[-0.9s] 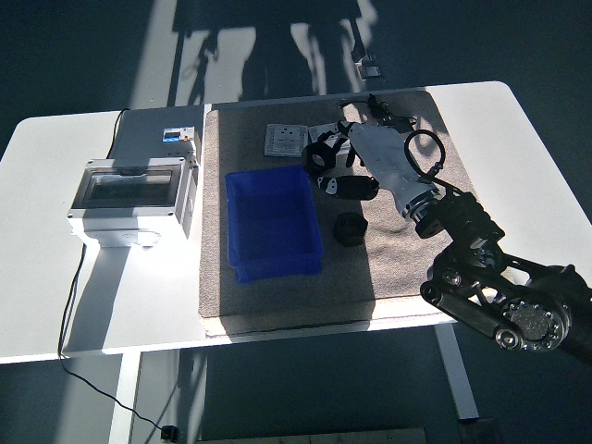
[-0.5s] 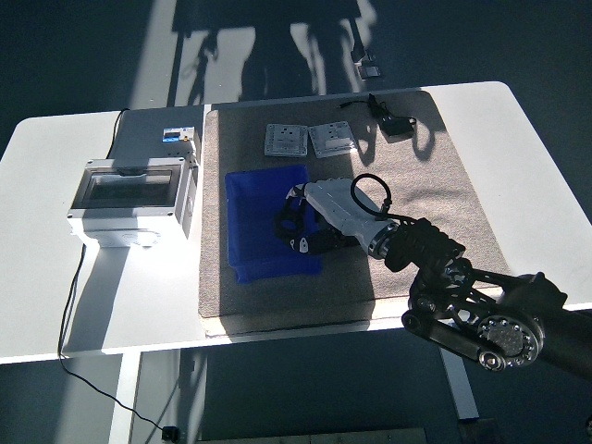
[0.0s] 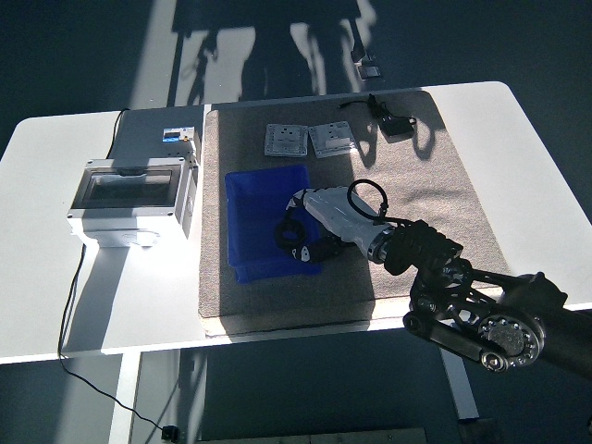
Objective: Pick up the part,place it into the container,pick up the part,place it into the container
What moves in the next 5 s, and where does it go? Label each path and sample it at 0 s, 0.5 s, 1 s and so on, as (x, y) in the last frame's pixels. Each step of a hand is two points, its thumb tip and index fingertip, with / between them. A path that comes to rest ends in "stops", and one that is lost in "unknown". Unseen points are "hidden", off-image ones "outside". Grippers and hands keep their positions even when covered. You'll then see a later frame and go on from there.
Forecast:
black hex nut: (290, 234) (283, 245) (275, 256) stops
black hex nut: (350, 228) (350, 228) (350, 228) (350, 228) (350, 228) (345, 222) (345, 227) (345, 228) (345, 228) (344, 227) (350, 190)
five-fingered robot hand: (289, 250)/(286, 216) (289, 248)/(281, 189) (339, 201)/(339, 150) (337, 243)/(347, 191) (340, 249)/(349, 209) (349, 228)/(350, 203) (359, 205)/(349, 193) (347, 216)/(345, 185) (334, 239)/(342, 192) (336, 246)/(344, 205) (346, 209)/(354, 172)

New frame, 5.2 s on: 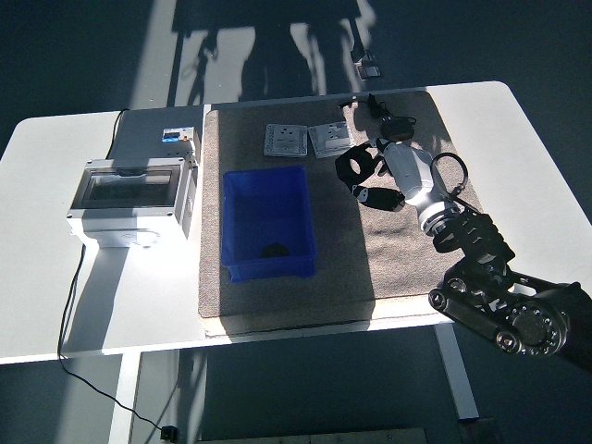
black hex nut: (355, 166) (271, 210) (282, 227) (282, 230) (284, 229) (285, 218) (285, 211) stops
five-fingered robot hand: (351, 185)/(360, 148) (275, 231)/(267, 189) (281, 247)/(276, 208) (279, 251)/(277, 212) (283, 249)/(279, 205) (289, 233)/(287, 179) (360, 205)/(366, 159) (472, 173)/(491, 151) (531, 164)/(538, 159) (580, 157)/(566, 173) (589, 178)/(574, 175)

